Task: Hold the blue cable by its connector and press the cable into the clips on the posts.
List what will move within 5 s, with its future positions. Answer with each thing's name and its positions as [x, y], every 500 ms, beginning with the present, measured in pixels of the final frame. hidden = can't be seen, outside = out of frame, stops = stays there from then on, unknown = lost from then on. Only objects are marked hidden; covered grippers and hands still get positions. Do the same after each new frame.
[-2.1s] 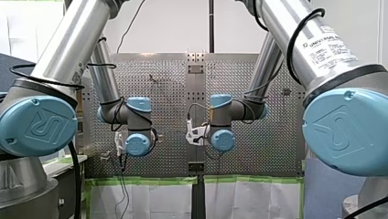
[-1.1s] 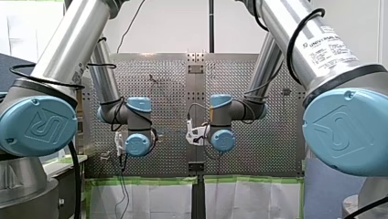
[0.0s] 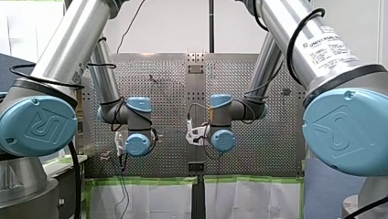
robot's left gripper: [153, 133] [153, 133] [153, 133] [153, 133] [153, 133] [153, 133] [153, 133] [153, 133] [149, 146] [149, 148] [148, 140]
robot's right gripper: [207, 130] [207, 130] [207, 130] [207, 130] [207, 130] [207, 130] [207, 130] [207, 130] [209, 137] [211, 146] [206, 133]

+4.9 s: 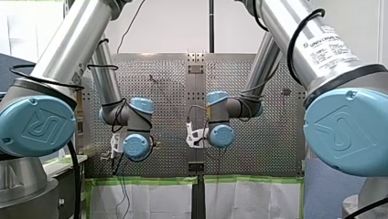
blue cable: [135, 159] [131, 153] [129, 146] [127, 137] [122, 127] [118, 126] [119, 125] [117, 124] [115, 124] [116, 124] [118, 122]
robot's left gripper: [149, 142] [144, 131] [144, 113] [144, 91] [140, 71] [141, 72] [140, 76] [137, 79] [135, 79] [134, 76] [136, 72]
robot's right gripper: [208, 137] [200, 115] [193, 103] [186, 96] [184, 91] [181, 84] [178, 75] stops

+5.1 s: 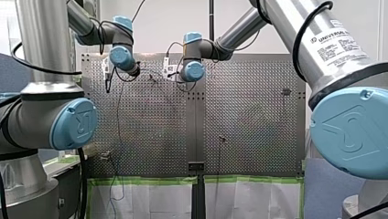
robot's left gripper: [137, 70] [140, 75] [142, 77] [144, 78] [143, 75] [142, 77] [142, 77] [141, 76] [142, 78] [139, 78] [137, 79]
robot's right gripper: [179, 77] [182, 78] [185, 79] [186, 79] [184, 79] [187, 80] [189, 80] [193, 77] [197, 80] stops

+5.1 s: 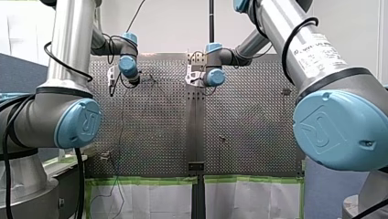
blue cable: [122, 123] [130, 125] [133, 123] stops
robot's left gripper: [137, 80] [139, 82] [139, 80] [145, 74] [147, 74] [147, 74] [149, 74] [160, 64] [162, 70] [162, 76] [162, 69]

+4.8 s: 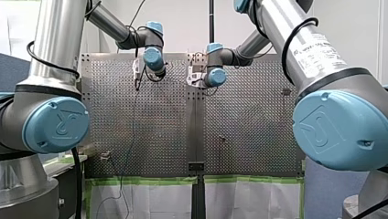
blue cable: [133, 121] [133, 121] [133, 121] [134, 121] [135, 120] [135, 119] [134, 119] [134, 117] [134, 114] [136, 111] [136, 106]
robot's left gripper: [163, 71] [164, 73] [164, 78] [164, 72] [164, 71] [165, 70] [171, 76] [177, 88] [183, 101] [188, 110] [192, 109]
robot's right gripper: [200, 84] [200, 84] [200, 84] [201, 84] [201, 84] [201, 85] [203, 87] [212, 94] [219, 103] [221, 111] [222, 120]

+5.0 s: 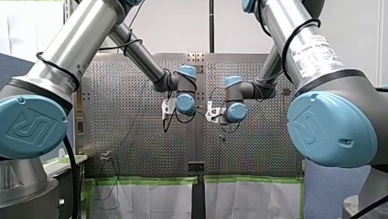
blue cable: [136, 106] [138, 100] [139, 96] [141, 93] [141, 91] [141, 91] [141, 91] [141, 89] stops
robot's left gripper: [192, 109] [197, 120] [199, 123] [209, 133] [215, 131] [214, 141] [220, 143] stops
robot's right gripper: [222, 120] [232, 127] [244, 133] [246, 141] [245, 145] [242, 143] [243, 139] [248, 143] [252, 140] stops

